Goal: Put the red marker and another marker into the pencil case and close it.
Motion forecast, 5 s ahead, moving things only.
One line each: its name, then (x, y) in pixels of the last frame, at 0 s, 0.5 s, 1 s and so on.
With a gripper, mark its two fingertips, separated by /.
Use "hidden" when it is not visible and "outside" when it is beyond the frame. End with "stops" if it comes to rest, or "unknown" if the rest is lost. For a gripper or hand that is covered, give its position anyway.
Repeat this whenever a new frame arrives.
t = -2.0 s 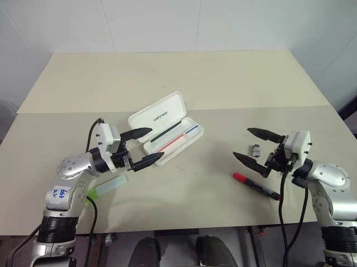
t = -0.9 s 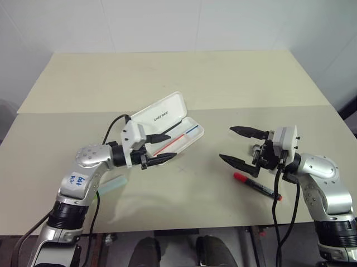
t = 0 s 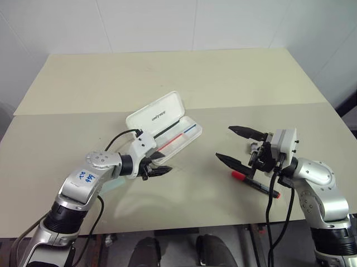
white pencil case: (164, 127) (160, 123) (163, 123) (175, 133) (176, 138) (181, 144) stops
left gripper: (165, 156)/(172, 169) (162, 160)/(167, 169) (161, 162)/(163, 166) (162, 171)/(164, 176) (156, 171)/(156, 177) (160, 171)/(160, 183) (165, 171)/(165, 189) (179, 161)/(181, 183) (160, 161)/(159, 185) (138, 154)/(138, 176) (136, 150)/(137, 173)
right gripper: (228, 127)/(215, 154) (228, 125)/(215, 151) (228, 122)/(214, 149) (226, 120)/(213, 148) (225, 121)/(212, 149) (225, 122)/(212, 149) (224, 122)/(211, 149) (239, 140)/(229, 166) (263, 165)/(254, 188) (248, 175)/(239, 192) (244, 171)/(243, 176)

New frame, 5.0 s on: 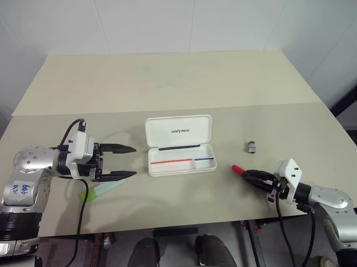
white pencil case: (180, 145) (177, 145) (177, 145) (175, 145) (172, 145) (172, 145) (172, 145) (172, 145) (173, 145) (174, 145) (177, 145)
red-capped black marker: (254, 180) (247, 155) (193, 149) (184, 151) (180, 154) (180, 154) (180, 154) (181, 154) (181, 154) (182, 154) (185, 154)
green highlighter: (103, 189) (100, 191) (99, 192) (98, 193) (95, 195) (95, 195) (95, 195) (96, 195) (108, 185) (136, 167) (166, 157)
small grey eraser: (252, 147) (248, 146) hidden hidden hidden (245, 144) (245, 144) (245, 144) (246, 144) (247, 144) (249, 145)
left gripper: (136, 150)/(137, 173) (137, 150)/(138, 172) (134, 151)/(135, 172) (132, 154)/(134, 175) (129, 156)/(131, 178) (112, 167)/(117, 187) (102, 185)/(108, 202) (99, 187)/(105, 199) (112, 179)/(116, 189) (140, 162)/(143, 173) (168, 152)/(171, 164)
right gripper: (244, 171)/(243, 176) (236, 147)/(234, 155) (183, 145)/(182, 151) (173, 143)/(172, 153) (174, 132)/(174, 159) (216, 139)/(215, 168) (220, 137)/(220, 168) (217, 138)/(218, 170) (216, 138)/(216, 169) (218, 140)/(215, 171) (222, 144)/(216, 174)

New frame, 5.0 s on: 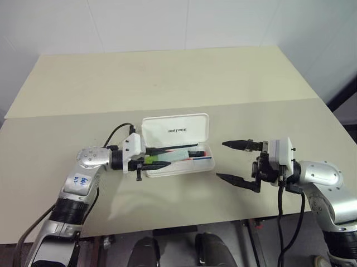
green highlighter: (166, 157) (166, 163) (167, 165) (169, 166) (170, 167) (168, 167) (167, 167) (166, 168) stops
small grey eraser: (249, 145) (251, 146) (252, 146) (252, 146) (251, 146) (249, 145) (247, 144) (230, 142) (207, 153) (198, 161) (197, 162)
left gripper: (168, 152)/(171, 164) (168, 157)/(170, 169) (168, 157)/(170, 172) (169, 150)/(171, 175) (164, 141)/(166, 170) (158, 136)/(161, 165) (152, 130)/(157, 160) (148, 135)/(154, 164) (147, 139)/(153, 168) stops
right gripper: (222, 144)/(216, 174) (225, 143)/(217, 173) (229, 141)/(218, 168) (235, 136)/(221, 159) (246, 136)/(228, 148) (247, 138)/(236, 145) (249, 140)/(243, 142) (229, 138)/(225, 142) (204, 150)/(204, 157) (196, 153)/(196, 165) (191, 146)/(194, 167)

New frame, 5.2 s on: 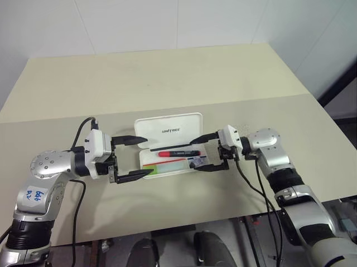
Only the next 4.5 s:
white pencil case: (171, 145) (171, 145) (172, 145) (173, 145) (175, 146) (178, 152) (179, 159) stops
left gripper: (148, 140)/(154, 170) (137, 140)/(142, 157) (120, 127)/(124, 134) (122, 117)/(124, 119) (145, 116)/(147, 118) (160, 127)/(161, 129) (176, 152)/(176, 154) (183, 155)/(184, 157) (164, 139)/(165, 142) (134, 135)/(145, 155)
right gripper: (190, 143)/(194, 169) (216, 131)/(214, 159) (224, 128)/(220, 155) (224, 128)/(219, 155) (222, 129)/(217, 156) (222, 128)/(216, 155) (226, 124)/(218, 151) (230, 121)/(218, 146) (226, 121)/(214, 146) (232, 122)/(219, 146)

